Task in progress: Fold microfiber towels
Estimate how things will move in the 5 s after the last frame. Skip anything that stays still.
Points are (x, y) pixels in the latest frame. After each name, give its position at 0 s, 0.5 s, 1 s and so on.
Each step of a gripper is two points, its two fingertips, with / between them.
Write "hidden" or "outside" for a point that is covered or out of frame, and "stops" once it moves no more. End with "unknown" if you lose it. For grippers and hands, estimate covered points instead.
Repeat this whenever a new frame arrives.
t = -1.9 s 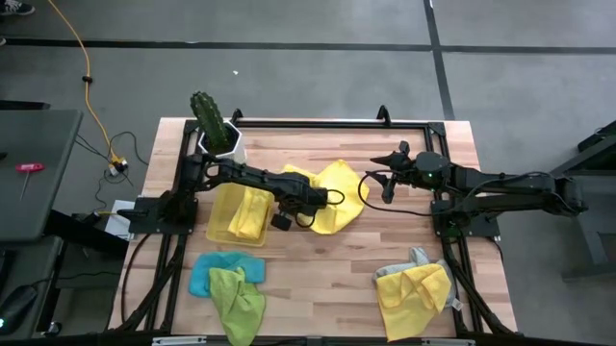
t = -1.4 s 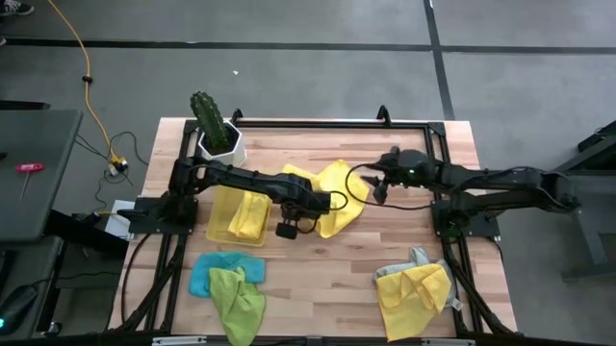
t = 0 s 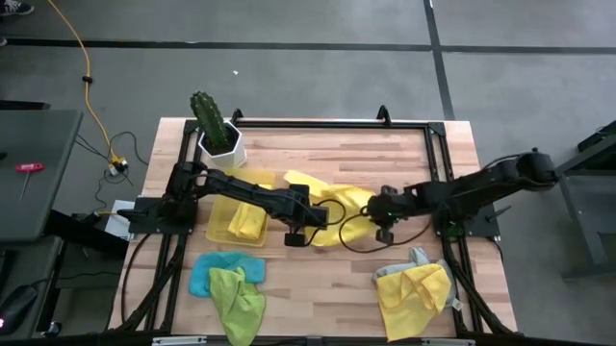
yellow microfiber towel: (333, 209) (337, 213) (340, 214) (340, 214) (340, 214) (341, 213) (345, 197) (348, 153) (350, 117) (349, 137) (348, 151)
robot's left gripper: (301, 215)/(301, 215) (304, 213)/(304, 213) (304, 213)/(304, 213) (305, 213)/(305, 213) (305, 213)/(305, 213) (305, 213)/(305, 213) (310, 193)/(310, 193) (297, 111)/(297, 111) (289, 87)/(289, 87) (293, 120)/(293, 120) (297, 155)/(297, 155)
robot's right gripper: (371, 222)/(371, 221) (373, 231)/(373, 224) (359, 219)/(361, 207) (360, 222)/(361, 214) (361, 226)/(363, 219) (362, 220)/(363, 219) (375, 187)/(375, 187) (394, 128)/(394, 128) (407, 109)/(407, 109) (402, 129)/(402, 129) (399, 147)/(399, 147)

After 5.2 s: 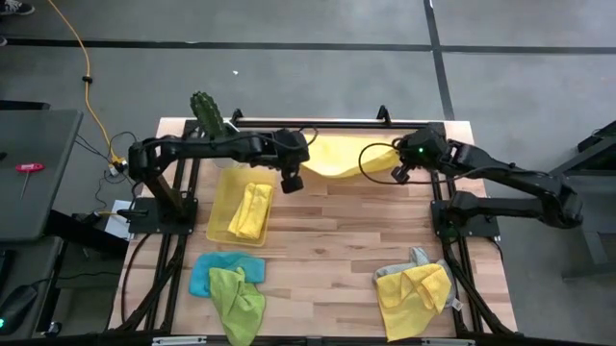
robot's left gripper: (298, 164)/(298, 164) (300, 174)/(300, 174) (305, 179)/(305, 179) (308, 175)/(308, 175) (312, 180)/(312, 180) (319, 176)/(319, 176) (307, 166)/(307, 166) (293, 152)/(293, 152) (291, 144)/(291, 144) (289, 141)/(290, 142) (287, 131)/(293, 137)
robot's right gripper: (397, 154)/(397, 154) (394, 164)/(394, 164) (394, 162)/(394, 162) (393, 164)/(393, 164) (393, 164)/(393, 164) (389, 156)/(389, 156) (396, 142)/(396, 142) (389, 140)/(389, 140) (390, 141)/(390, 141) (391, 139)/(392, 139) (383, 133)/(392, 131)

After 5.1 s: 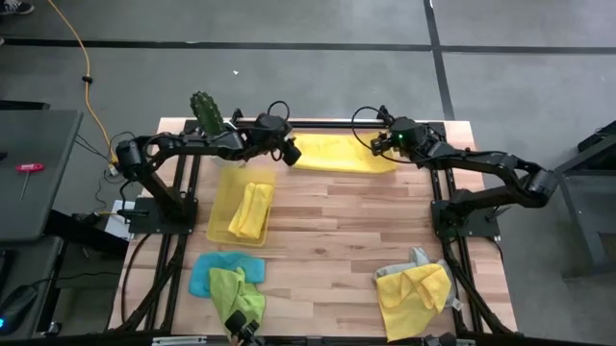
robot's left gripper: (290, 132)/(296, 139) (295, 145)/(300, 152) (295, 160)/(299, 167) (300, 154)/(300, 155) (299, 166)/(299, 166) (286, 170)/(286, 170) (288, 160)/(288, 160) (291, 160)/(292, 164) (291, 159)/(292, 166) stops
robot's right gripper: (379, 134)/(390, 130) (390, 142)/(401, 138) (385, 142)/(395, 139) (382, 144)/(392, 140) (378, 156)/(387, 151) (377, 163)/(385, 158) (373, 160)/(380, 154) (363, 170)/(368, 164) (360, 170)/(360, 170) (371, 168)/(371, 168) (384, 165)/(384, 165)

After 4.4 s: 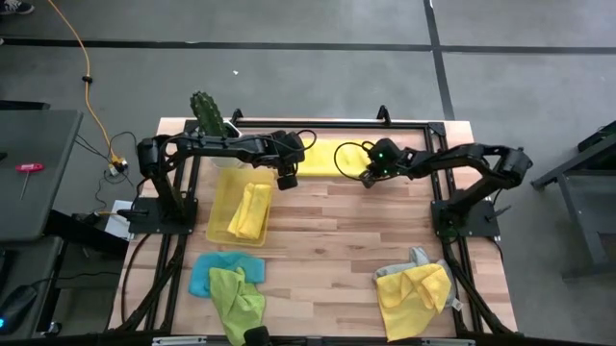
robot's left gripper: (291, 160)/(292, 166) (293, 161)/(294, 168) (296, 161)/(297, 167) (312, 163)/(312, 170) (307, 164)/(306, 177) (304, 165)/(302, 178) (301, 168)/(300, 178) (291, 167)/(291, 168) stops
robot's right gripper: (369, 169)/(369, 169) (381, 166)/(381, 166) (390, 164)/(390, 164) (378, 158)/(378, 158) (367, 151)/(367, 151) (367, 151)/(367, 151) (366, 153)/(366, 153) (372, 162)/(372, 162) stops

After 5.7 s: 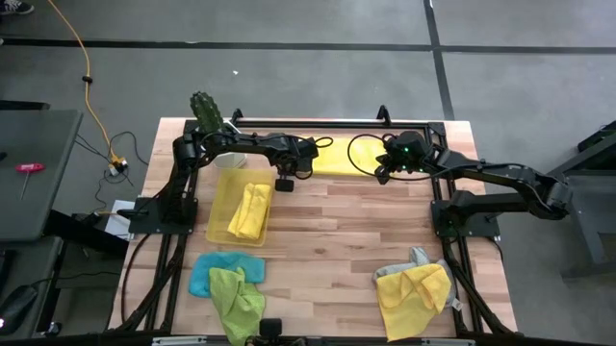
robot's right gripper: (376, 160)/(376, 160) (376, 159)/(376, 159) (375, 159)/(375, 159) (377, 155)/(377, 155) (368, 160)/(374, 155) (364, 166)/(371, 159) (364, 167)/(371, 161) (364, 166)/(371, 161) (364, 166)/(371, 161) (363, 171)/(370, 166) (358, 172)/(364, 167)

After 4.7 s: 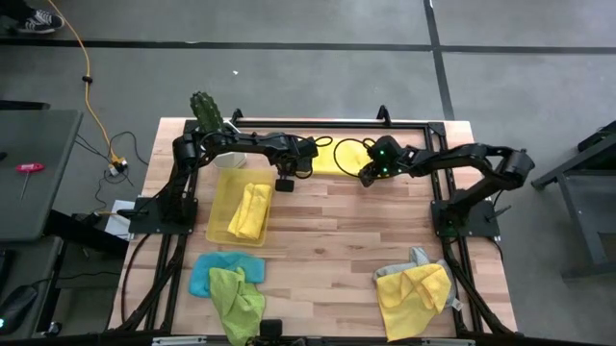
yellow microfiber towel: (345, 157) (344, 157) (344, 157) (344, 158) (343, 159) (342, 163) (342, 169) (343, 167) (344, 157) (341, 155) (339, 152)
robot's left gripper: (288, 170)/(288, 170) (288, 170)/(288, 170) (284, 172)/(284, 172) (282, 169)/(282, 169) (282, 169)/(282, 169) (282, 169)/(282, 169) (284, 173)/(284, 173) (295, 161)/(295, 161) (290, 154)/(290, 154) (289, 143)/(289, 143) (287, 145)/(287, 145)
robot's right gripper: (360, 172)/(367, 167) (359, 173)/(366, 168) (379, 175)/(387, 168) (383, 179)/(388, 171) (385, 184)/(390, 175) (388, 182)/(389, 181) (392, 189)/(392, 189) (390, 177)/(390, 177) (394, 163)/(394, 163) (390, 157)/(390, 157) (389, 151)/(389, 151)

